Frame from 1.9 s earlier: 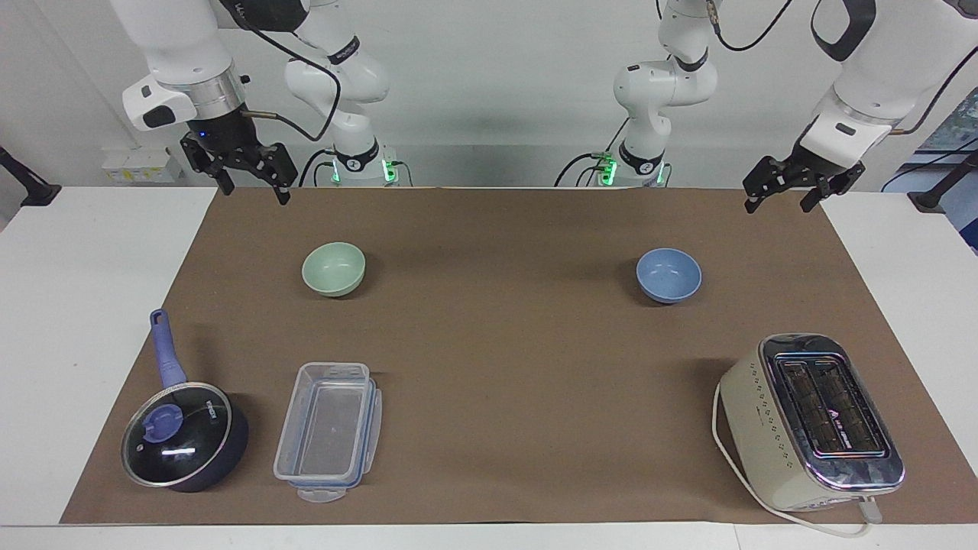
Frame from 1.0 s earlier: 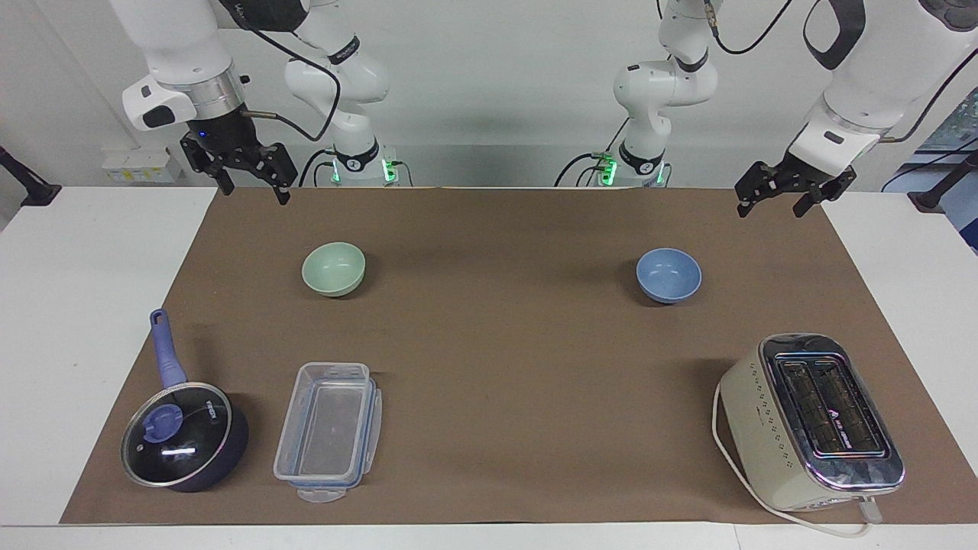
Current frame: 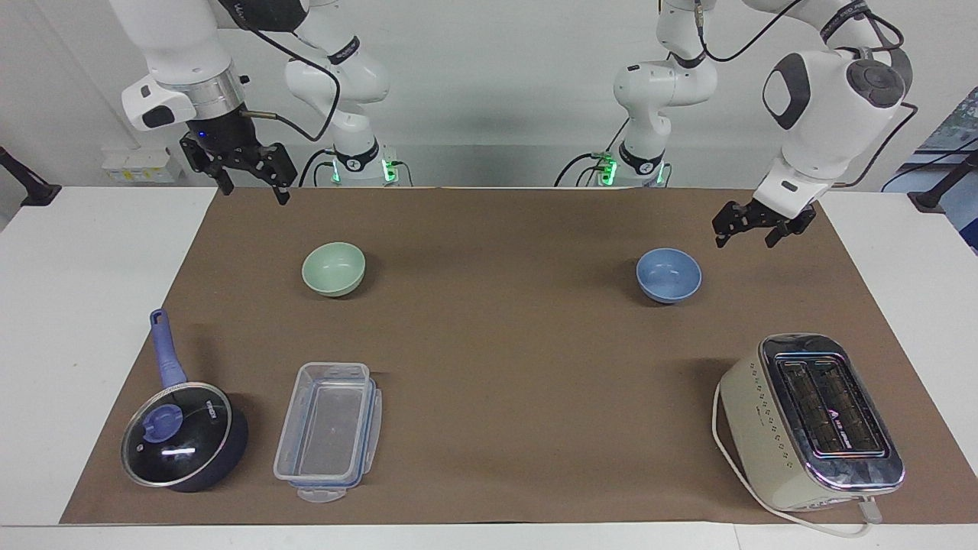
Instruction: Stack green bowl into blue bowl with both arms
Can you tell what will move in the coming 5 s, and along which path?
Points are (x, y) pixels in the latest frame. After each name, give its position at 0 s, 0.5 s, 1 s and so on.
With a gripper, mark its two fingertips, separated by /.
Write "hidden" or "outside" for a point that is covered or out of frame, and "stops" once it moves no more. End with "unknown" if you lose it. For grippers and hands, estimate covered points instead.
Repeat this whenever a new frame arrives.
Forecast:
blue bowl: (668, 275) (668, 275) (668, 275) (669, 276) (661, 274) (592, 270) (546, 270) (535, 272) stops
robot's left gripper: (723, 243)/(769, 242) (701, 263)/(744, 262) (683, 278)/(718, 276) (697, 280)/(700, 280) (691, 277)/(693, 277) (614, 274)/(616, 274) (561, 277)/(563, 277) (569, 285)/(602, 285) (653, 282)/(696, 283) (719, 245)/(769, 245) (742, 217)/(796, 216)
robot's right gripper: (231, 191)/(283, 200) (231, 191)/(283, 200) (230, 191)/(282, 200) (230, 191)/(282, 200) (230, 191)/(282, 200) (230, 191)/(281, 200) (228, 191)/(280, 200) (229, 191)/(280, 201) (233, 198)/(284, 206) (248, 231)/(294, 239) (262, 254)/(300, 261)

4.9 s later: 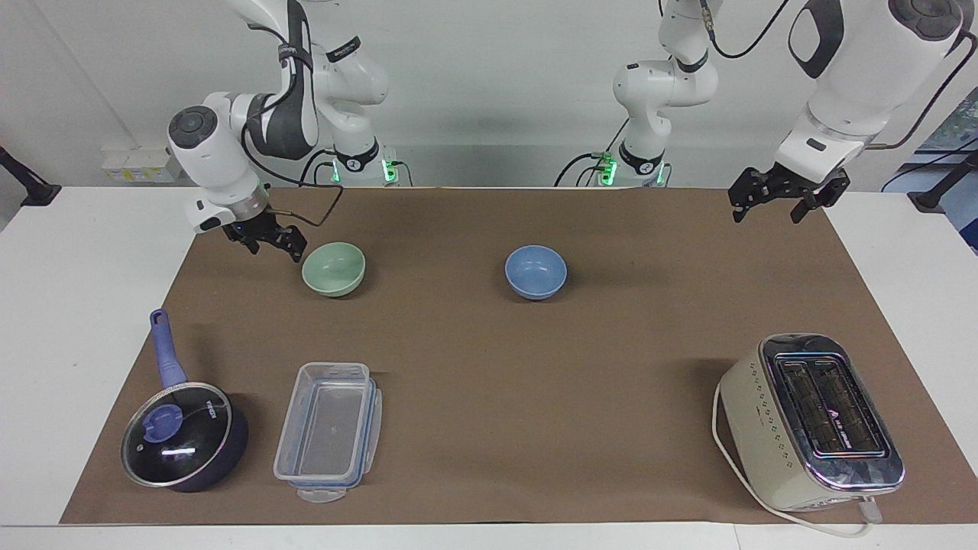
green bowl: (333, 269) (333, 269) (333, 269) (349, 269) (404, 250) (493, 243) (530, 253) (535, 258) stops
robot's right gripper: (257, 250)/(296, 258) (277, 259)/(314, 266) (289, 262)/(315, 267) (324, 266)/(326, 266) (376, 250)/(377, 250) (464, 243)/(466, 243) (499, 252)/(500, 252) (508, 258)/(509, 258) (504, 259)/(513, 259) (487, 254)/(513, 255) (391, 234)/(432, 238)

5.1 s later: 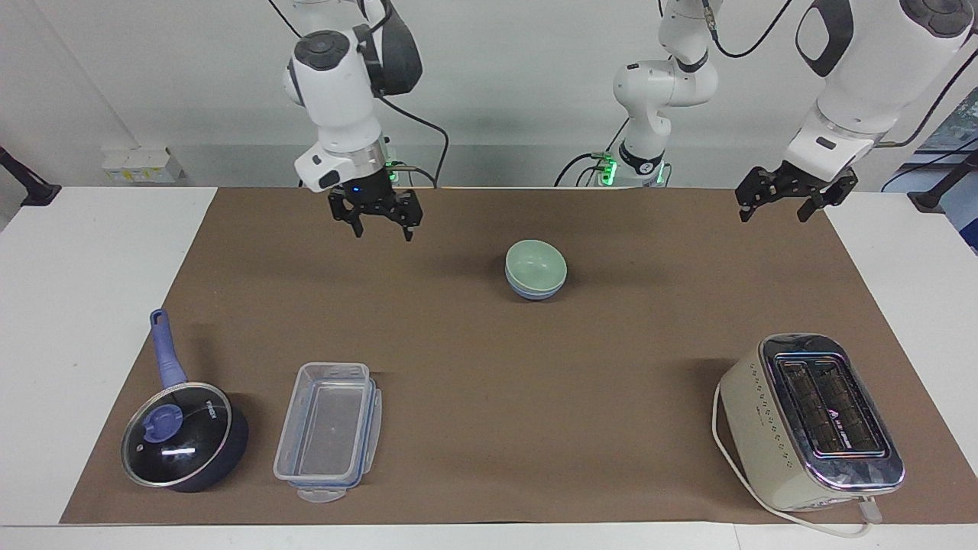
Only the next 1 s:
robot's right gripper: (361, 234)/(405, 238) (255, 227)/(305, 232) (230, 212)/(283, 220)

